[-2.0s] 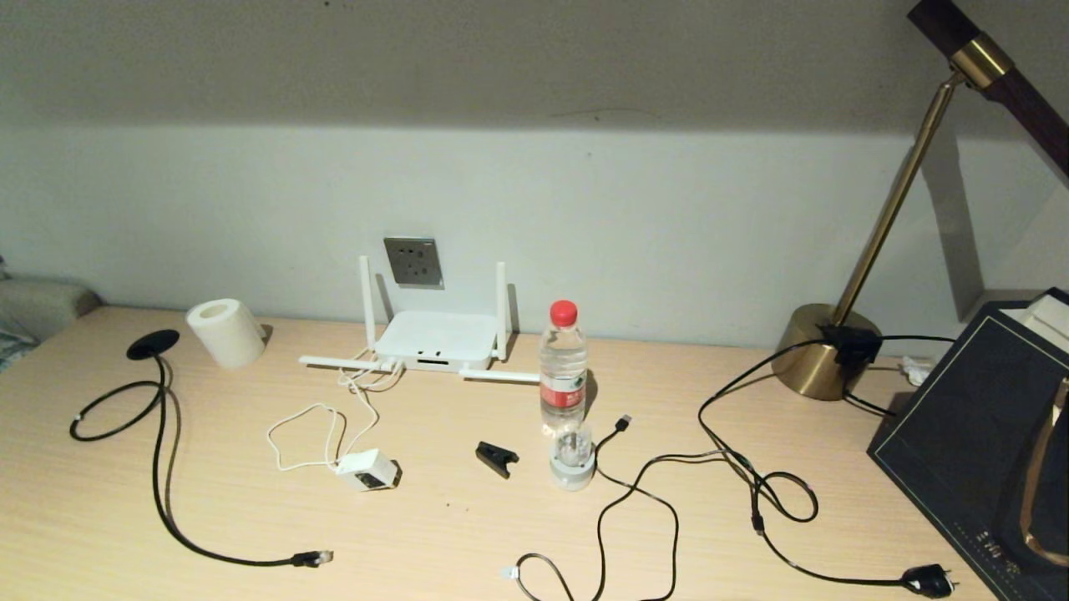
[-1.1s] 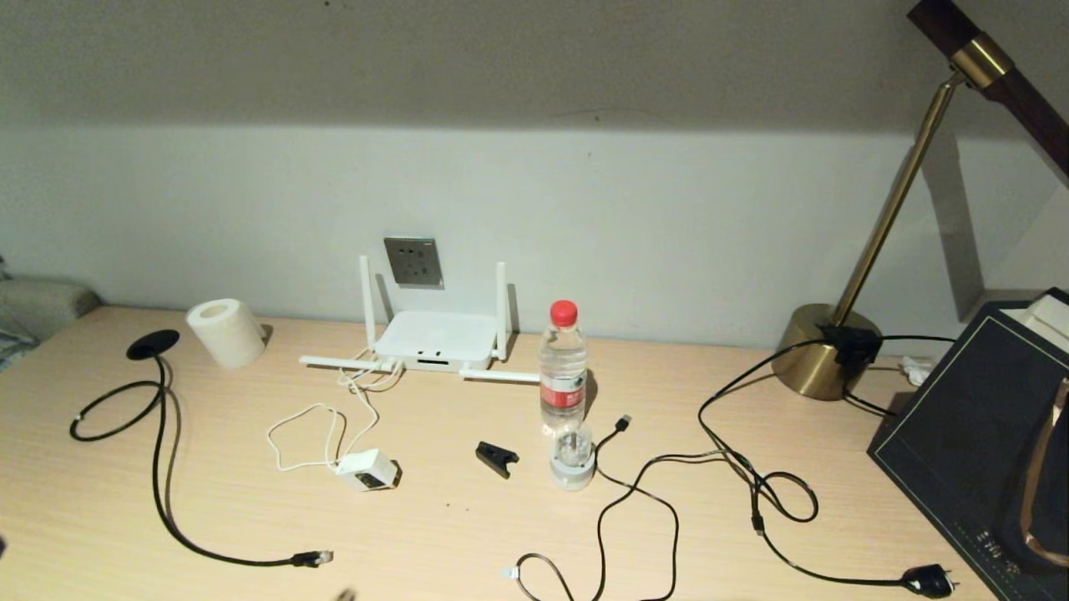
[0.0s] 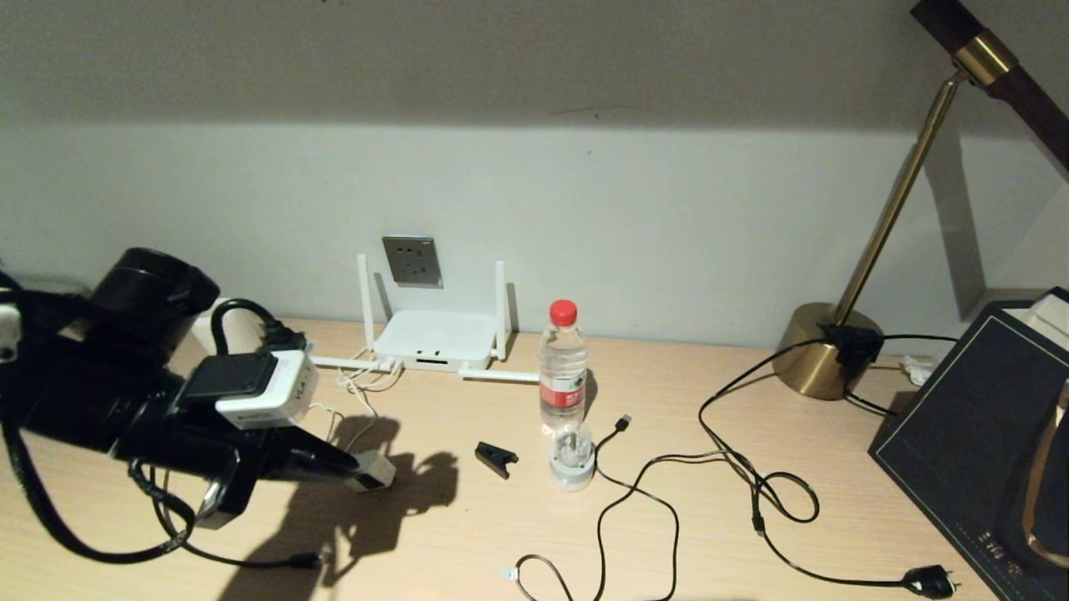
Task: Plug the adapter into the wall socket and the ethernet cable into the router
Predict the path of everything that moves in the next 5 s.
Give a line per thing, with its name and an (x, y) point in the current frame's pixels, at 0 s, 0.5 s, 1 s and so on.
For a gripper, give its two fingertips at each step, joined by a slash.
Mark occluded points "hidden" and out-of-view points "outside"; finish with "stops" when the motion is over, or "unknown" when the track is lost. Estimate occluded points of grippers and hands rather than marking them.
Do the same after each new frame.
white power adapter: (368, 469) (368, 469) (368, 469) (368, 469) (368, 469) (367, 467) (366, 464) (349, 445) (312, 407) (305, 352) (350, 302)
robot's left gripper: (355, 458)/(354, 465) (362, 442)/(338, 502) (375, 423)/(352, 489) (383, 427)/(360, 495) (391, 431)/(372, 498) (392, 444)/(380, 488) (383, 463)/(377, 481) (367, 440)/(364, 462) (309, 374)/(320, 395) (299, 345)/(319, 356) (364, 302)/(382, 308)

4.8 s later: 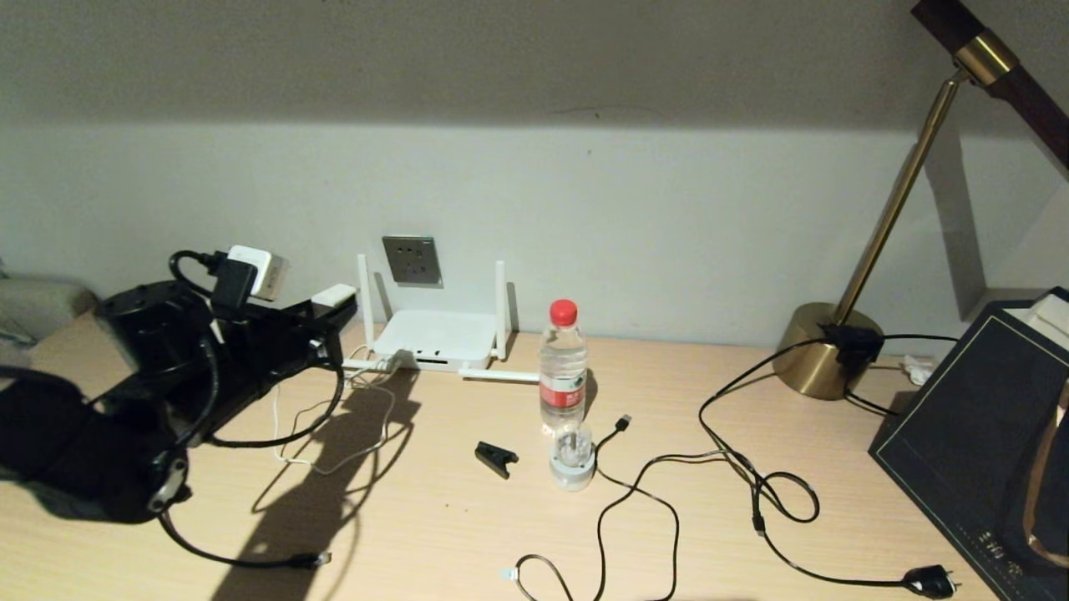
white power adapter: (331, 307) (379, 293) (386, 286) (389, 281) stops
robot's left gripper: (335, 300)/(354, 307) (386, 287)/(402, 291) (392, 279)/(408, 282) (394, 273)/(411, 274) (394, 273)/(410, 275) (394, 275)/(410, 276) (393, 275)/(409, 276) (393, 274)/(409, 276) (389, 272)/(405, 274) (392, 273)/(408, 275) (397, 268)/(413, 269)

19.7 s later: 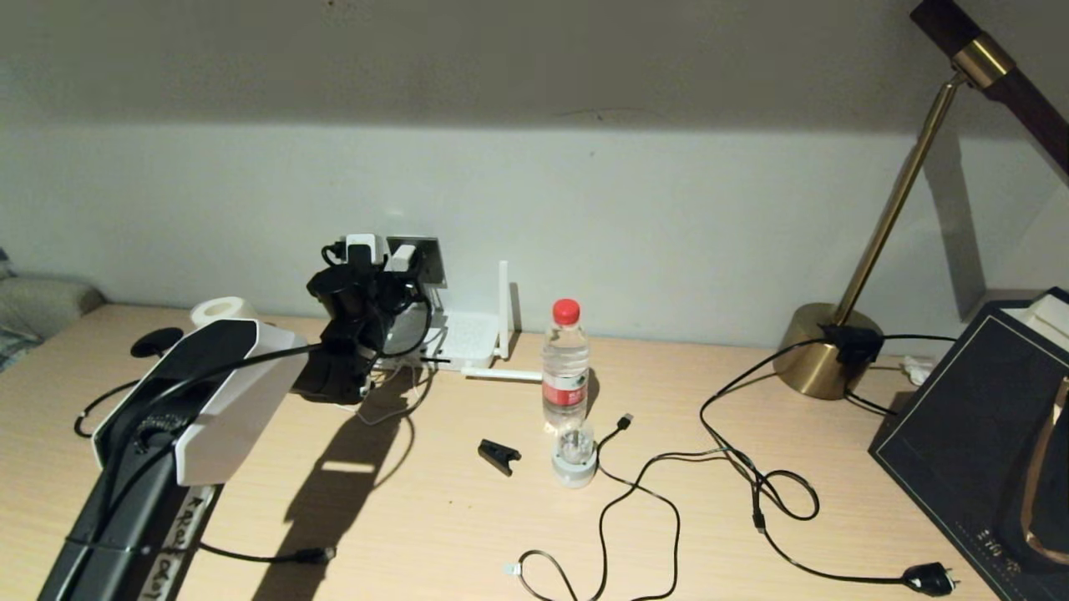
robot's left gripper: (395, 255)/(426, 256) (389, 252)/(432, 254) (391, 253)/(440, 255) (389, 258)/(443, 261) (384, 265)/(442, 268) (373, 251)/(435, 254) (339, 221)/(413, 240) (308, 357)/(361, 447) (291, 488)/outside (296, 495)/outside (297, 511)/outside

